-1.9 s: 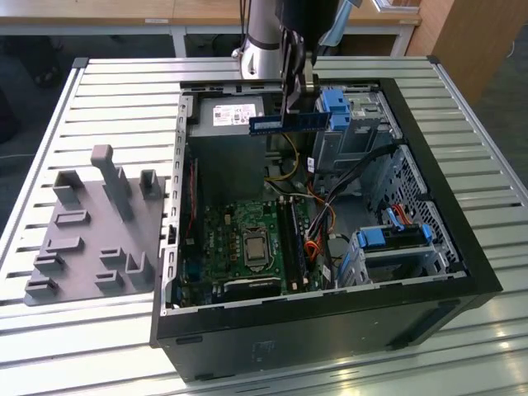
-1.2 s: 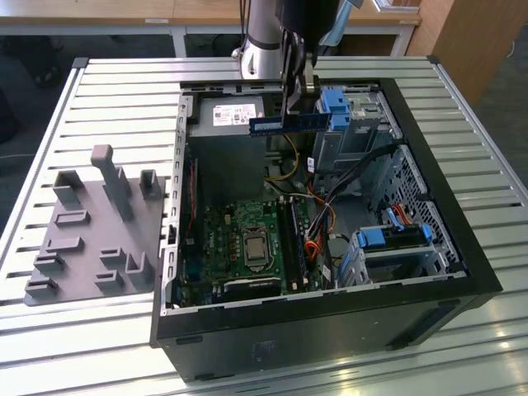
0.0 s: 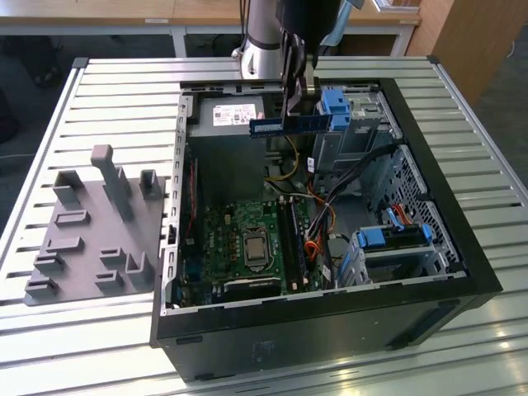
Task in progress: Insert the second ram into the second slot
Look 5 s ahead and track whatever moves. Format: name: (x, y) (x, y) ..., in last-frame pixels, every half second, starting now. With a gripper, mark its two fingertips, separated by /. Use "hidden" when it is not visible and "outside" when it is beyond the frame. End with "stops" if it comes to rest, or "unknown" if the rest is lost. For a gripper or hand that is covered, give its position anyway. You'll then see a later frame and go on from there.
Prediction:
blue RAM stick: (290, 126) (290, 127) (290, 128) (290, 129) (291, 130) (291, 131) (291, 133) (291, 134) (292, 136) stops
gripper: (284, 154)/(285, 156) (284, 154)/(285, 156) (284, 155)/(285, 157) (285, 156)/(285, 158) (285, 157)/(285, 159) (285, 158)/(286, 160) (285, 160)/(286, 161) (286, 161)/(286, 163) stops

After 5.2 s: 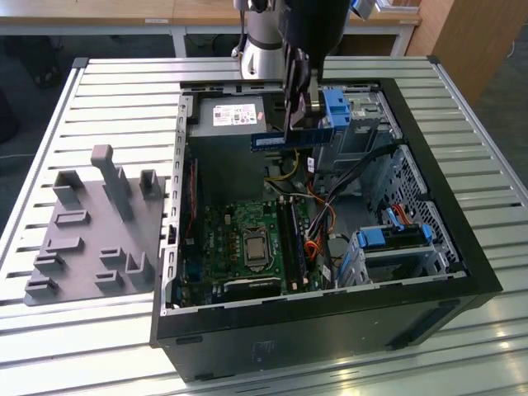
blue RAM stick: (292, 139) (292, 141) (293, 142) (293, 144) (293, 145) (294, 146) (294, 147) (294, 149) (295, 151) stops
gripper: (287, 165)/(287, 167) (287, 166)/(287, 168) (287, 168)/(287, 170) (287, 169)/(288, 171) (287, 170)/(288, 172) (288, 171)/(288, 173) (288, 172)/(288, 174) (288, 173)/(288, 175) stops

